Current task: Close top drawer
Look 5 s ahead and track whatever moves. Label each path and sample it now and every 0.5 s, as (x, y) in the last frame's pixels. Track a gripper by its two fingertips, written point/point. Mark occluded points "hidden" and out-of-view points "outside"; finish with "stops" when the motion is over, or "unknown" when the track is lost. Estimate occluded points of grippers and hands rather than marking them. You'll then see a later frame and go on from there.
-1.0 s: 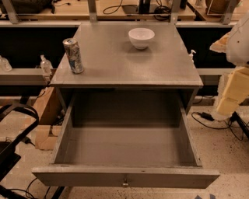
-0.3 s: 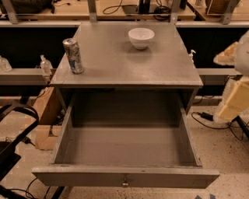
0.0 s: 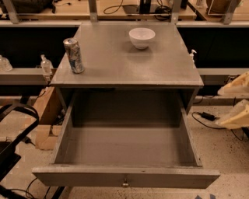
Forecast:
gray wooden drawer: (126, 139) (126, 139) (126, 139) (126, 139) (126, 139) (126, 139) (126, 139) (126, 139) (126, 139) (126, 135) (126, 132)
white gripper with yellow fingers: (218, 92)/(216, 123) (227, 135)/(227, 142) (235, 171)/(235, 176) (230, 183)/(230, 187) (225, 194)/(225, 197) outside outside outside (177, 192)/(177, 195) (176, 185)/(176, 189) (175, 178)/(175, 182)

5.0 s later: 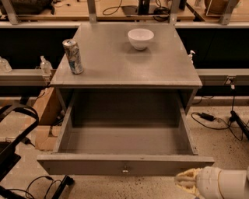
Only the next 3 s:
gray wooden drawer: (126, 132) (125, 125) (126, 120) (126, 117) (126, 113) (126, 108) (126, 103)
white gripper with yellow fingers: (175, 178)/(175, 182) (174, 161)/(174, 165) (174, 151)/(174, 154) (176, 144)/(176, 147) (176, 135)/(176, 138) (175, 126)/(176, 129) (175, 117)/(175, 120)

